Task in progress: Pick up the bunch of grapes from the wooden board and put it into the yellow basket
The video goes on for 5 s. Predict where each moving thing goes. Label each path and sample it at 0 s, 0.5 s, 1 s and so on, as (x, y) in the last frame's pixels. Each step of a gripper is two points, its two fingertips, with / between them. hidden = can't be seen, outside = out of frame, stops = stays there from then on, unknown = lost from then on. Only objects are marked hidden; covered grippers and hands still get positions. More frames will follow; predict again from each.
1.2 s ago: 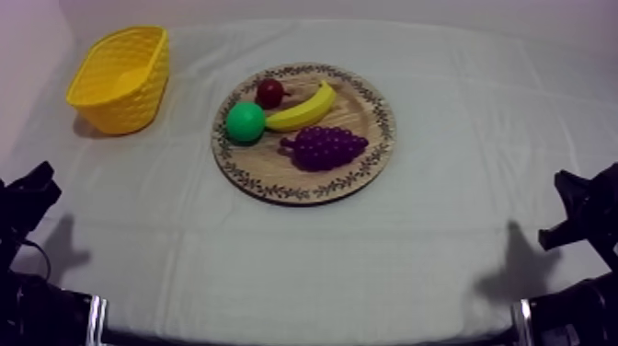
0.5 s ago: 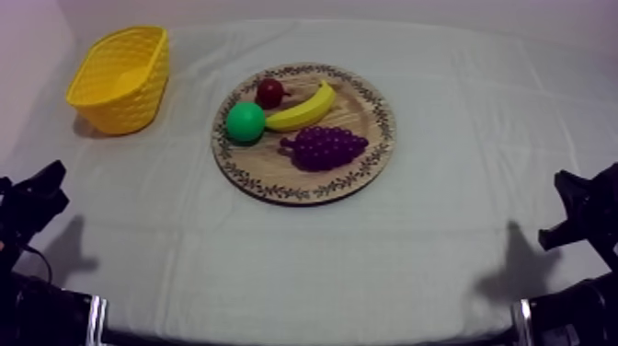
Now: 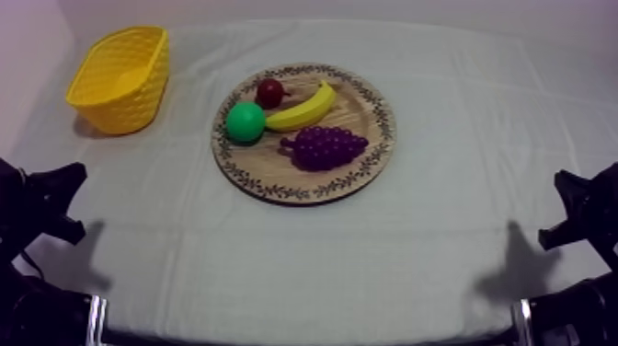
purple grape bunch: (325, 148) (325, 148) (325, 148) (325, 148) (325, 148) (325, 148) (325, 148) (325, 148) (325, 148) (325, 143) (321, 113)
robot's left gripper: (85, 177)/(85, 177) (99, 142)/(99, 142) (171, 86)/(171, 86) (270, 93)/(270, 93) (298, 103)/(302, 116) (299, 96)/(316, 143) (317, 110)/(333, 159) (324, 116)/(339, 162) (322, 124)/(337, 166) (320, 129)/(335, 163) (322, 91)/(340, 133)

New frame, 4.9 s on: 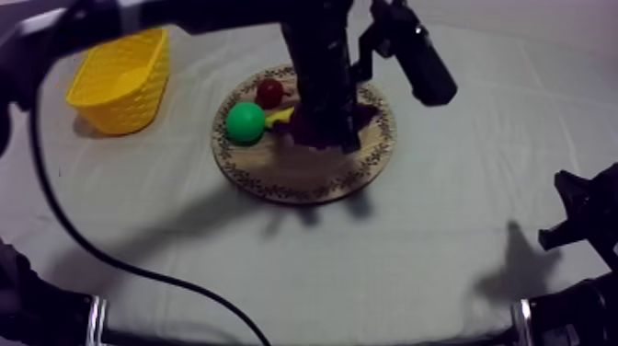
purple grape bunch: (326, 124) (297, 71) (211, 15) (132, 20) (98, 31) (106, 60) (120, 93) stops
robot's left gripper: (322, 103)/(338, 144) (293, 47)/(316, 89) (204, 6)/(234, 27) (111, 9)/(143, 14) (84, 25)/(115, 23) (96, 53)/(124, 52) (98, 70)/(135, 66) (86, 61)/(122, 55) (82, 67)/(104, 66) (67, 119)/(79, 120) (63, 186)/(64, 186)

